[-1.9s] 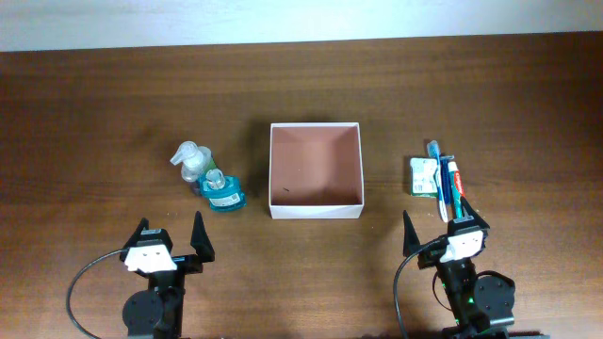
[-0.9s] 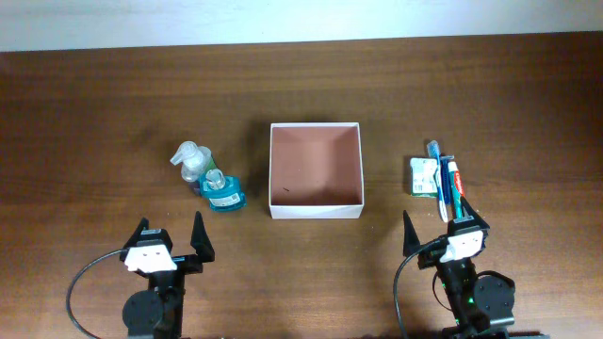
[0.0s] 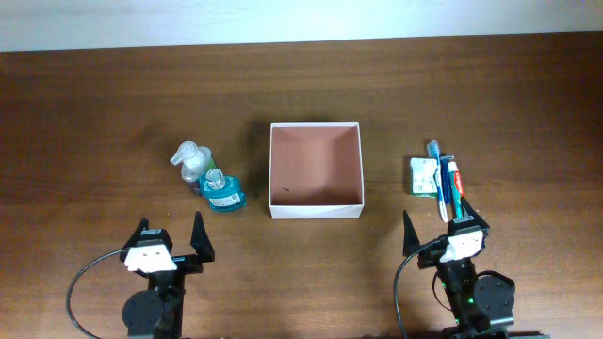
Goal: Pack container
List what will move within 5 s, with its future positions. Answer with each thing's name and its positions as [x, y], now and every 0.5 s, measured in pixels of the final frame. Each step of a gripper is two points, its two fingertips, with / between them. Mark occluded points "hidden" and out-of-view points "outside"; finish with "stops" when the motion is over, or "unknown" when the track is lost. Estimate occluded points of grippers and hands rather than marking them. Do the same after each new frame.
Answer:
robot's left gripper: [147, 219]/[197, 213] [147, 219]/[197, 213] [145, 215]/[196, 209] [128, 196]/[191, 200] [177, 128]/[226, 144] [213, 137]/[250, 151] [179, 168]/[228, 162] [176, 172]/[224, 162] [204, 177]/[238, 172] [205, 176]/[230, 172] [202, 178]/[227, 175]

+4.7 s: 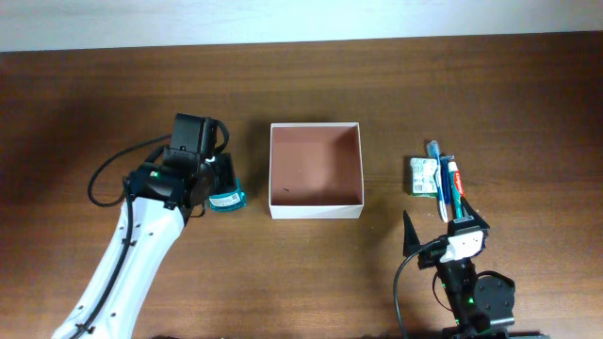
teal mouthwash bottle: [221, 192] [221, 192] [221, 191] [223, 174] [246, 140] [284, 121] [295, 122] [293, 124] [292, 127] [292, 130] [290, 132]
robot's left gripper: [202, 176]/[227, 172] [206, 178]/[224, 175] [207, 177]/[221, 175] [203, 161]/[217, 159] [201, 106]/[217, 104] [273, 84]/[289, 85] [279, 85]/[293, 86] [281, 92]/[295, 93] [285, 94]/[299, 95] [284, 99]/[298, 100] [282, 101]/[296, 102]

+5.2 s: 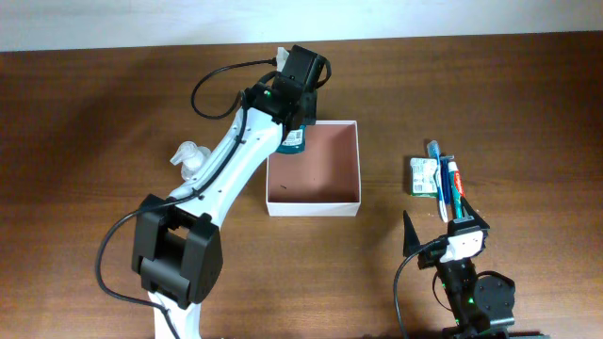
robot's left gripper: [282, 102]/[296, 102] [279, 104]/[296, 104] [272, 104]/[301, 105] [248, 82]/[279, 86] [154, 116]/[190, 114] [155, 117]/[203, 125] [149, 126]/[185, 131] [163, 137]/[197, 141] [183, 140]/[217, 147] [183, 139]/[217, 147] [185, 148]/[210, 154]

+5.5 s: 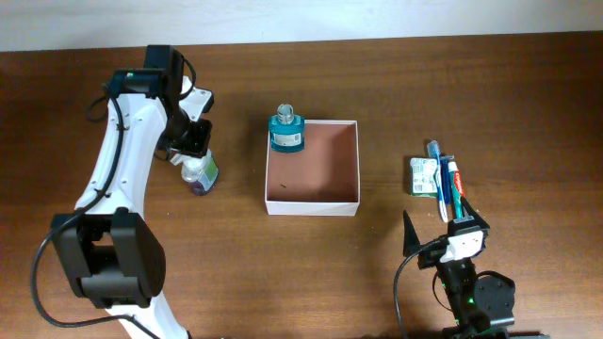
clear pump soap bottle: [198, 169] [198, 169] [197, 169] [198, 167] [200, 165] [215, 155] [236, 149] [258, 146] [269, 145] [277, 147] [279, 148]
robot's left gripper: [188, 150]/[205, 154] [182, 156]/[200, 160] [183, 154]/[199, 158] [183, 155]/[198, 157] [187, 151]/[200, 152] [199, 136]/[214, 137] [214, 126]/[229, 129] [248, 126]/[262, 130] [252, 124]/[268, 125] [270, 127]/[285, 129] [268, 127]/[284, 129]

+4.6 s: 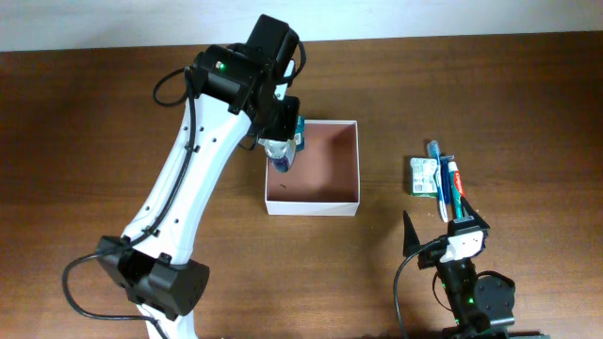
clear pump soap bottle: [279, 148] [279, 149] [279, 155] [277, 156] [278, 156] [278, 156] [277, 162] stops
robot's left gripper: [268, 127]/[283, 130] [268, 127]/[284, 129] [268, 133]/[282, 134] [269, 134]/[284, 136] [271, 134]/[285, 136] [270, 132]/[285, 134] [270, 140]/[284, 142] [269, 139]/[283, 141] stops

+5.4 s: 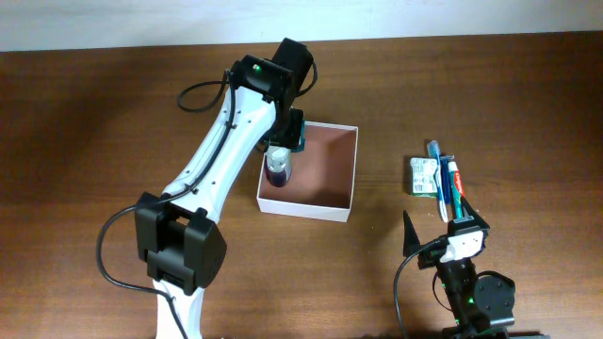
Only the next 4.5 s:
robot's left gripper: [261, 138]/[286, 142] [266, 140]/[292, 144] [259, 123]/[285, 126] [220, 120]/[220, 120] [235, 165]/[235, 165] [249, 181]/[249, 181] [265, 186]/[265, 186] [261, 181]/[261, 181] [211, 171]/[241, 157] [197, 160]/[232, 148]

